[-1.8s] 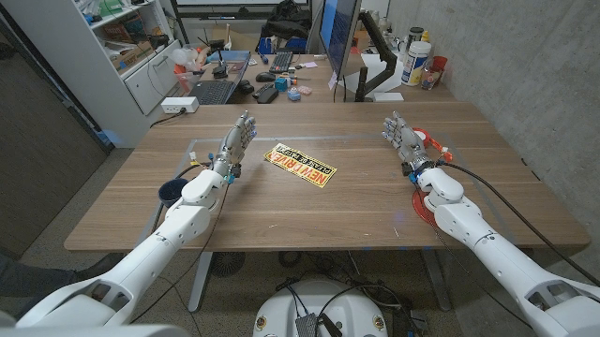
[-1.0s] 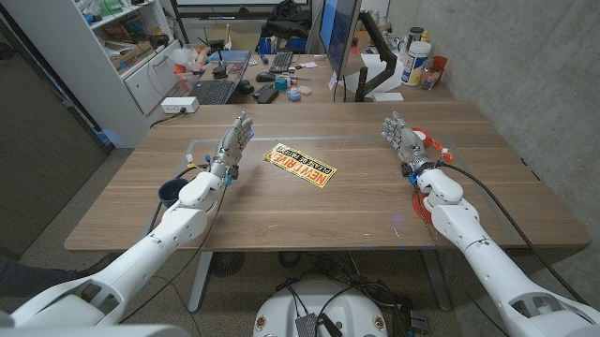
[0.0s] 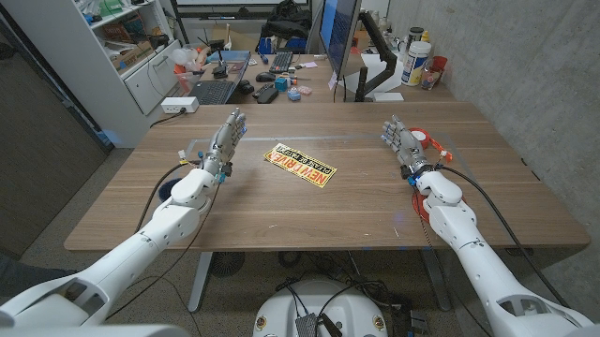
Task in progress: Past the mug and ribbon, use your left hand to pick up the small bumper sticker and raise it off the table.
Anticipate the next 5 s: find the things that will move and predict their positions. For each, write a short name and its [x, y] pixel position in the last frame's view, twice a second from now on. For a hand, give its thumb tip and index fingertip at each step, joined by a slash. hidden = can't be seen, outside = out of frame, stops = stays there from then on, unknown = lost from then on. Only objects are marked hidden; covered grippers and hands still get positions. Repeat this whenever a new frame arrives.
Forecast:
left robot hand: [238, 109]/[244, 115] [238, 105]/[242, 110] [237, 103]/[240, 108] [238, 101]/[239, 104] [238, 100]/[239, 99] [236, 99]/[240, 95] [237, 98]/[238, 93] [238, 95]/[236, 91] [242, 96]/[239, 87] [248, 98]/[243, 84] [256, 101]/[250, 84]

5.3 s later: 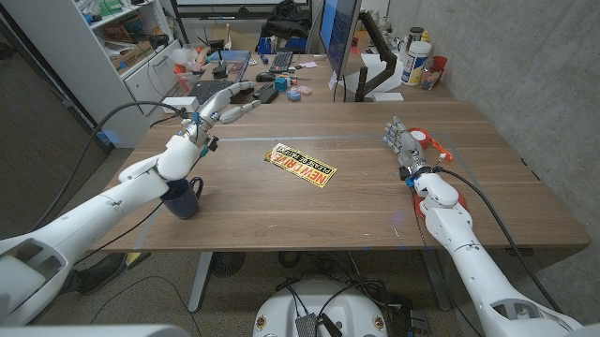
left robot hand: [260, 103]/[253, 84] [266, 107]/[260, 86] [271, 112]/[268, 89] [275, 116]/[273, 91] [278, 121]/[278, 95] [280, 126]/[284, 102] [283, 130]/[291, 106] [286, 133]/[298, 111] [289, 138]/[301, 115] [289, 142]/[301, 121] [288, 146]/[302, 126]
right robot hand: [396, 117]/[387, 124] [396, 116]/[388, 124] [397, 116]/[388, 124] [398, 116]/[389, 124] [398, 116]/[390, 124] [398, 116]/[389, 124] [399, 116]/[391, 123] [401, 115]/[392, 123] [403, 114]/[394, 121] [404, 112]/[395, 119] [406, 110]/[397, 118]

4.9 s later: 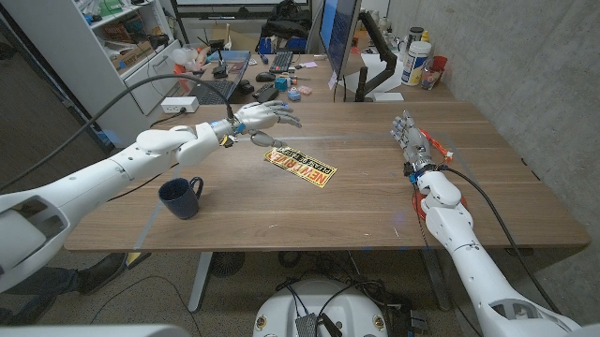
left robot hand: [288, 146]/[302, 125] [289, 148]/[304, 128] [290, 150]/[307, 132] [292, 154]/[311, 137] [292, 159]/[311, 142] [291, 164]/[310, 147] [291, 167]/[310, 150] [292, 168]/[312, 151] [294, 170]/[313, 154] stops

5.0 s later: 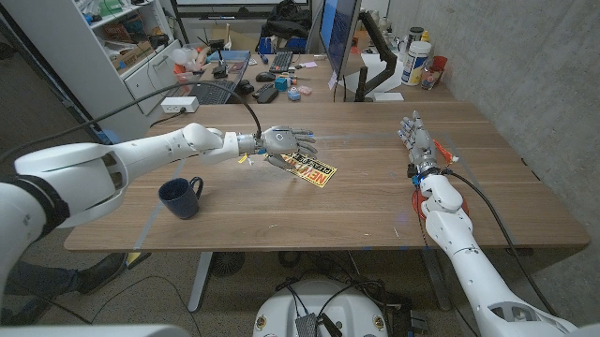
yellow bumper sticker: [300, 165] [300, 165] [300, 165] [302, 165] [303, 164] [304, 163] [306, 163] [305, 163] [307, 160] [308, 155] [308, 152]
left robot hand: [296, 171]/[316, 157] [297, 173]/[318, 160] [298, 174]/[319, 162] [302, 173]/[320, 164] [306, 172]/[319, 165] [308, 171]/[317, 166] [310, 172]/[316, 168] [308, 173]/[313, 169] [307, 172]/[313, 169] [307, 168]/[312, 165] [307, 165]/[312, 161]

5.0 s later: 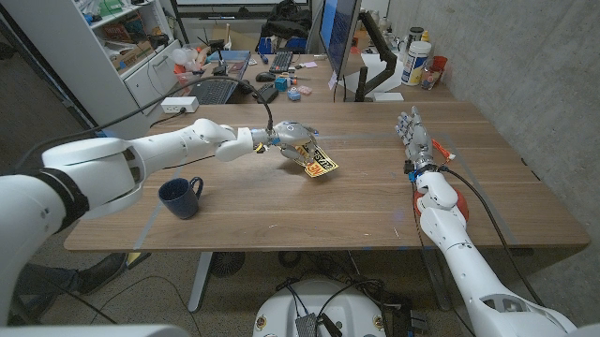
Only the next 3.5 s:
yellow bumper sticker: [308, 152] [307, 148] [306, 142] [307, 138] [309, 133] [309, 127] [309, 119] [311, 114]
left robot hand: [307, 165]/[312, 161] [305, 160]/[311, 157] [304, 153]/[311, 152] [305, 148]/[312, 147] [305, 143]/[313, 142] [306, 137]/[313, 136] [307, 128]/[314, 126] [308, 124]/[316, 122]

